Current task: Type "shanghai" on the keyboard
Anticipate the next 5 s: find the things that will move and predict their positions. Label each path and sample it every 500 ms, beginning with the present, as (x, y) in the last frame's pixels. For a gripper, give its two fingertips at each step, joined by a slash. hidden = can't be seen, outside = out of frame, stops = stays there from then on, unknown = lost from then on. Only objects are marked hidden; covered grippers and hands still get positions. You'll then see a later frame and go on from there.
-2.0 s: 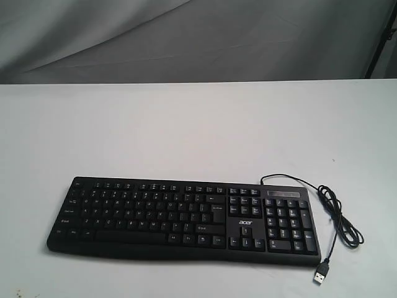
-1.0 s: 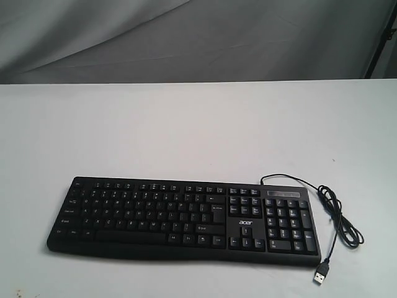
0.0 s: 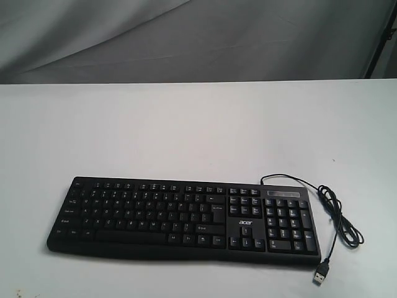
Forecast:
robot's right gripper: outside (199, 100)/(199, 100) (84, 186)/(84, 186) (91, 205)/(91, 205) (88, 207)/(88, 207) (89, 212)/(89, 212) (94, 193)/(94, 193) (132, 207)/(132, 207) (131, 208)/(131, 208) (130, 208)/(130, 208) (133, 214)/(133, 214)

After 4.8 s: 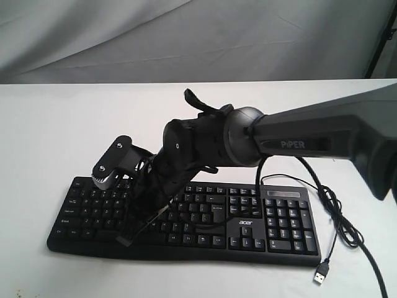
robot's right gripper: (133, 213)/(133, 213) (97, 187)/(97, 187) (76, 203)/(76, 203) (76, 206)/(76, 206) (78, 210)/(78, 210) (81, 208)/(81, 208) (126, 200)/(126, 200) (134, 215)/(134, 215) (134, 222)/(134, 222) (134, 219)/(134, 219) (121, 207)/(121, 207)

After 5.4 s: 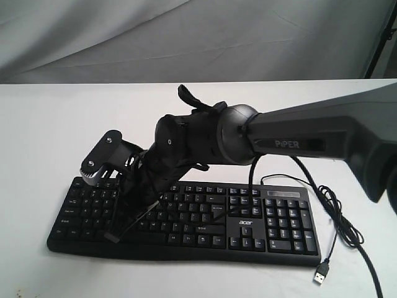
robot's right gripper: (122, 209)/(122, 209) (124, 212)/(124, 212) (136, 207)/(136, 207) (135, 209)/(135, 209) (126, 202)/(126, 202) (77, 205)/(77, 205) (77, 207)/(77, 207) (81, 204)/(81, 204) (139, 198)/(139, 198) (151, 203)/(151, 203) (153, 202)/(153, 202)

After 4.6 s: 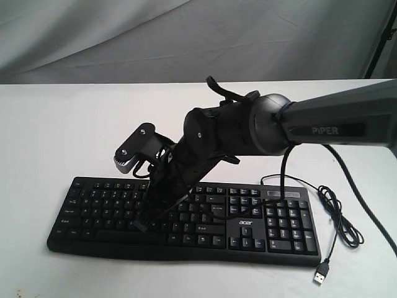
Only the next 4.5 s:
robot's right gripper: (152, 203)/(152, 203) (154, 202)/(154, 202) (156, 204)/(156, 204) (162, 141)/(162, 141) (196, 45)/(196, 45) outside stops

